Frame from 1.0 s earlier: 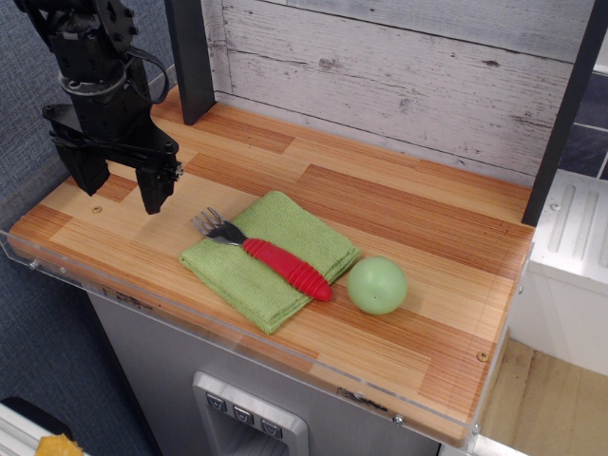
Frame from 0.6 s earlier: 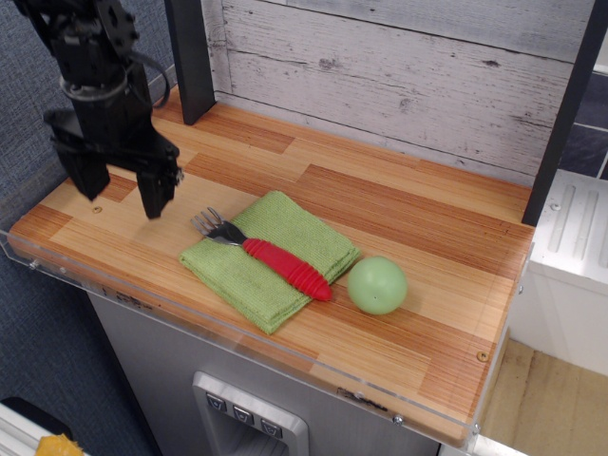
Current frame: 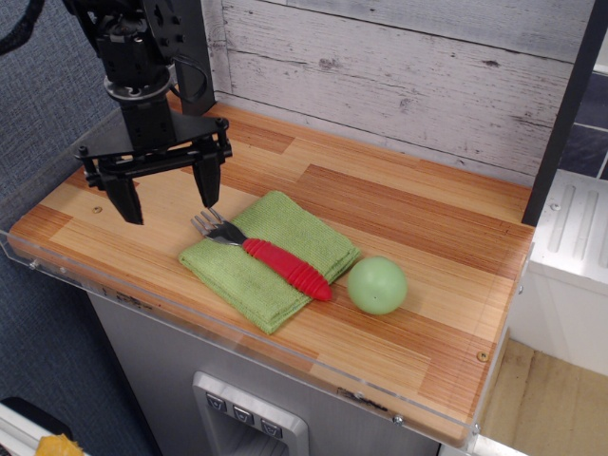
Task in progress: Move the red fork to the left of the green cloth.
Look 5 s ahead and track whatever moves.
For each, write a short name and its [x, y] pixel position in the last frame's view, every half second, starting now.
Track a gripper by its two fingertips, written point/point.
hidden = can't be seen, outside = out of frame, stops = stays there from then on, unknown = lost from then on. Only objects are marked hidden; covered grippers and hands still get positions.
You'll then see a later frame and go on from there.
red-handled fork: [267, 256] [267, 256] [267, 256] [267, 256] [267, 256] [267, 256] [267, 256] [269, 261] [263, 266] [257, 244] [240, 208]
folded green cloth: [270, 260] [270, 260] [270, 260] [270, 260] [270, 260] [270, 260] [270, 260] [271, 266] [266, 274] stops
black robot gripper: [138, 223]/[210, 205] [174, 215]/[231, 191] [181, 217]/[231, 182] [181, 230]/[232, 200] [182, 237]/[234, 208] [183, 243]/[232, 214] [186, 244]/[234, 213] [196, 243]/[223, 227] [191, 246]/[219, 229] [184, 224]/[213, 206] [170, 187]/[200, 172]

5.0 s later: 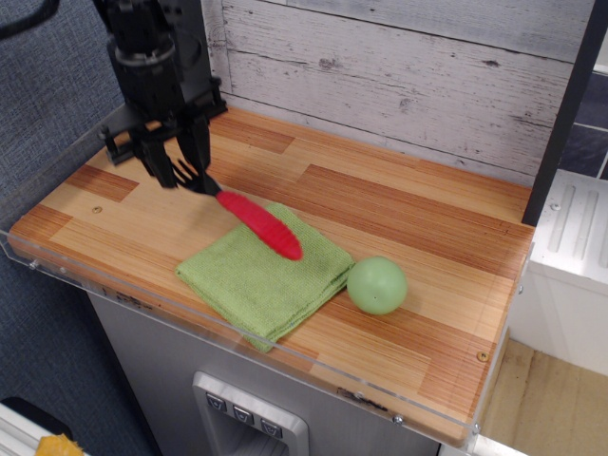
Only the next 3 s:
red-handled fork: [240, 208] [206, 206] [178, 196] [172, 196] [168, 207] [161, 220] [160, 225]
black robot gripper: [170, 187]/[200, 172] [179, 158]/[213, 156] [196, 142]/[227, 155] [204, 147]/[232, 160] [206, 164]/[232, 178] [196, 177]/[226, 192] [184, 171]/[228, 194]

